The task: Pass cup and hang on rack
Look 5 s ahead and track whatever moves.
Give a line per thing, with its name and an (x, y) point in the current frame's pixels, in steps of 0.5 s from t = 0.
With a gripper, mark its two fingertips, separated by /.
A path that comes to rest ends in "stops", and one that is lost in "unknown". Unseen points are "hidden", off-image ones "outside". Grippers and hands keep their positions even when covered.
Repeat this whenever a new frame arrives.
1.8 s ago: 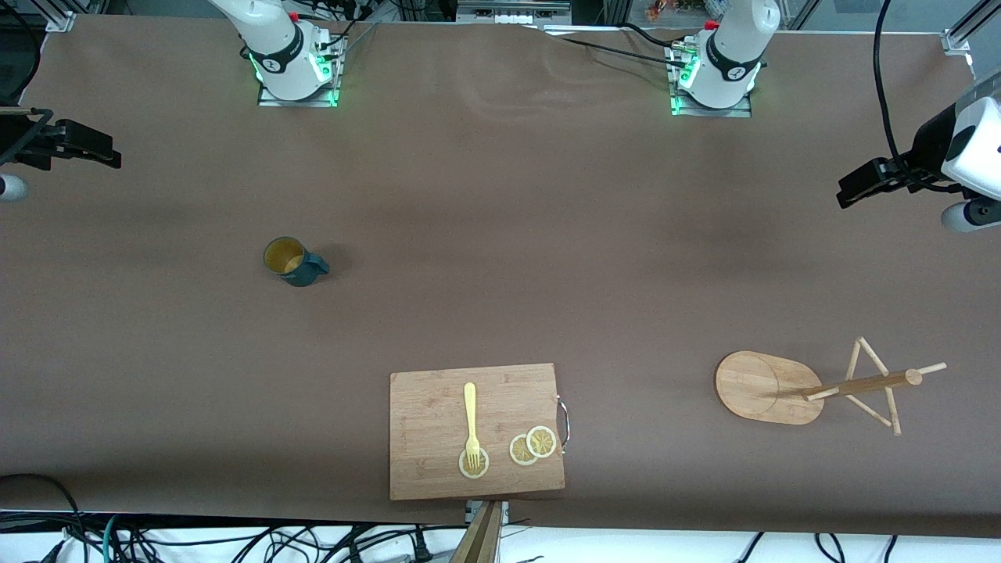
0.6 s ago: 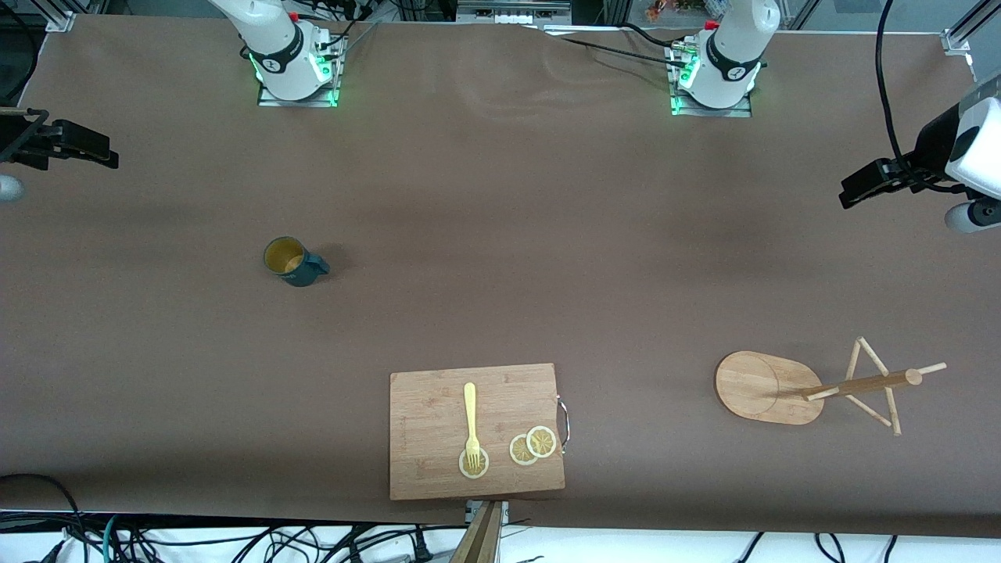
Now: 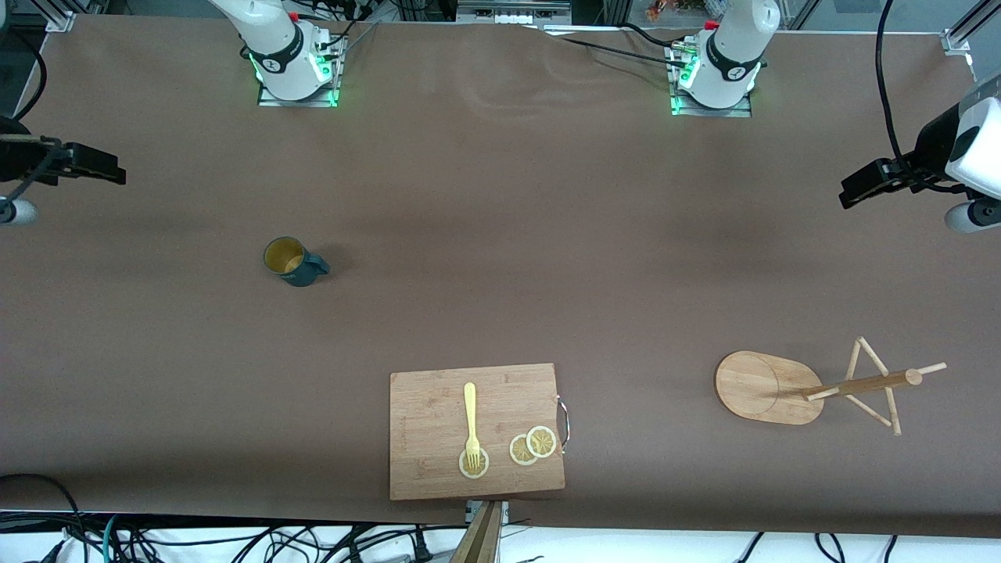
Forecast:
teal cup with yellow interior: (292, 261) (292, 261) (292, 261) (292, 261) (292, 261) (292, 261) (302, 262) (325, 263) (348, 265) (401, 259) (486, 246)
robot's left gripper: (845, 201)/(906, 186) (845, 201)/(906, 186) (845, 201)/(906, 186) (845, 201)/(906, 186) (845, 201)/(906, 186) (845, 201)/(906, 186) (845, 201)/(906, 186) (845, 201)/(906, 186) (845, 201)/(906, 186) (834, 209)/(895, 196) (828, 219)/(887, 205)
robot's right gripper: (59, 179)/(121, 178) (94, 217)/(151, 217) (160, 264)/(208, 262) (198, 264)/(242, 263) (232, 264)/(274, 264) (237, 262)/(278, 263) (254, 262)/(267, 262) (255, 269)/(257, 269) (278, 268)/(280, 267) (378, 260)/(380, 260) (471, 248)/(473, 248)

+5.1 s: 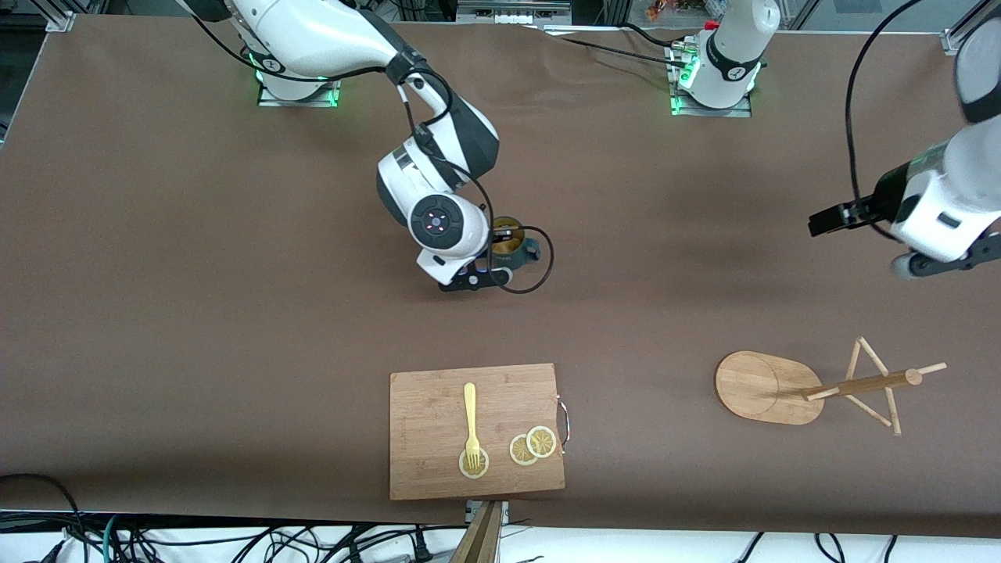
teal cup with yellow interior: (510, 242) (527, 234) (531, 233) (531, 233) (532, 233) (532, 233) (532, 233) (531, 233) (528, 233) stops
robot's left gripper: (814, 227)/(870, 214) (802, 231)/(853, 224) (736, 230)/(774, 242) (716, 212)/(743, 247) (681, 221)/(697, 262) (641, 234)/(652, 274) (618, 237)/(623, 277) (583, 232)/(583, 271) (556, 235)/(556, 274) (542, 230)/(540, 267) (536, 240)/(536, 253)
robot's right gripper: (483, 241)/(485, 240) (502, 231)/(503, 231) (498, 232)/(517, 229) (475, 227)/(520, 219) (389, 239)/(440, 236) (230, 250)/(283, 247) (71, 192)/(134, 200) outside/(42, 168) outside/(68, 159) (15, 157)/(85, 158) (18, 158)/(87, 159)

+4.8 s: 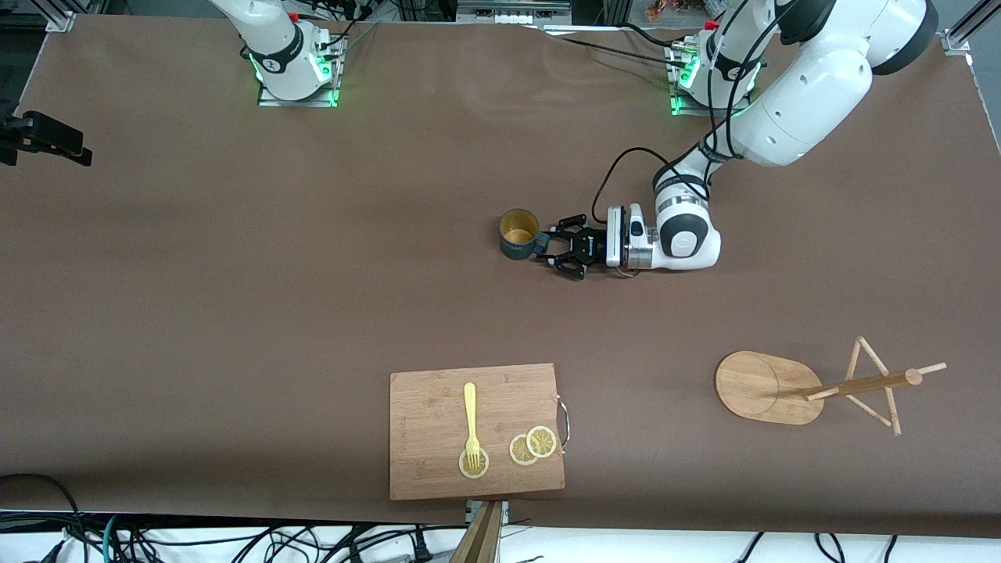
teal cup with yellow interior: (521, 235) (521, 235) (575, 235) (645, 233) (761, 223) (824, 235) (855, 275) (868, 307) (873, 327) (875, 338) (868, 341)
robot's left gripper: (537, 235)/(536, 258) (536, 242)/(536, 250) (567, 255)/(567, 264) (655, 239)/(656, 248) (776, 222)/(776, 231) (821, 220)/(815, 227) (868, 262)/(858, 265) (861, 292)/(850, 294) (879, 309)/(867, 308) (878, 318)/(866, 316) (871, 321)/(860, 319)

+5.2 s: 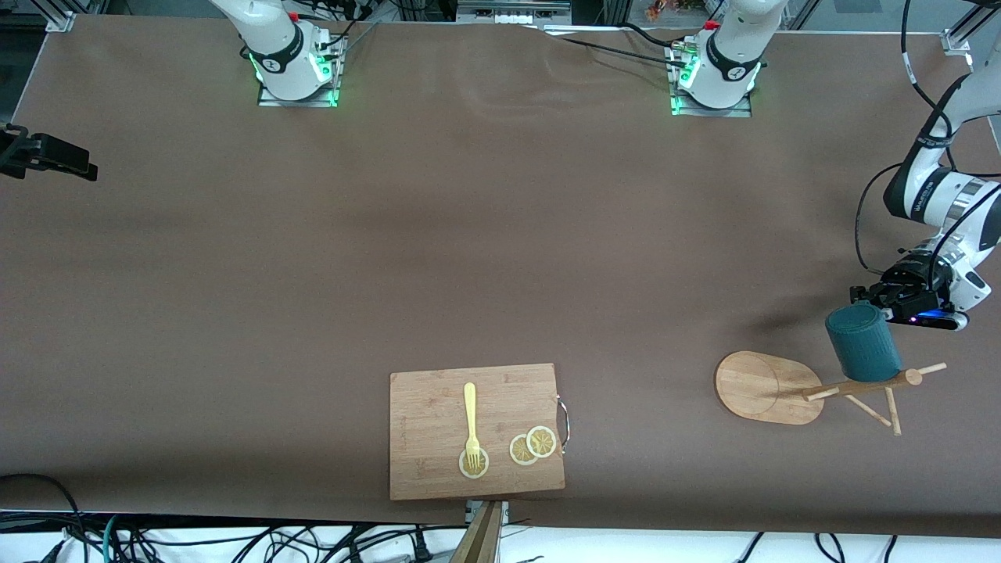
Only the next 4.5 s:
robot's left gripper: (867, 321)/(855, 320) (864, 322)/(852, 320) (878, 322)/(844, 319) (890, 299)/(845, 298) (919, 233)/(899, 245) (883, 184)/(900, 193) (840, 191)/(888, 183) (846, 211)/(908, 198) (858, 217)/(913, 202) (853, 217)/(908, 203)

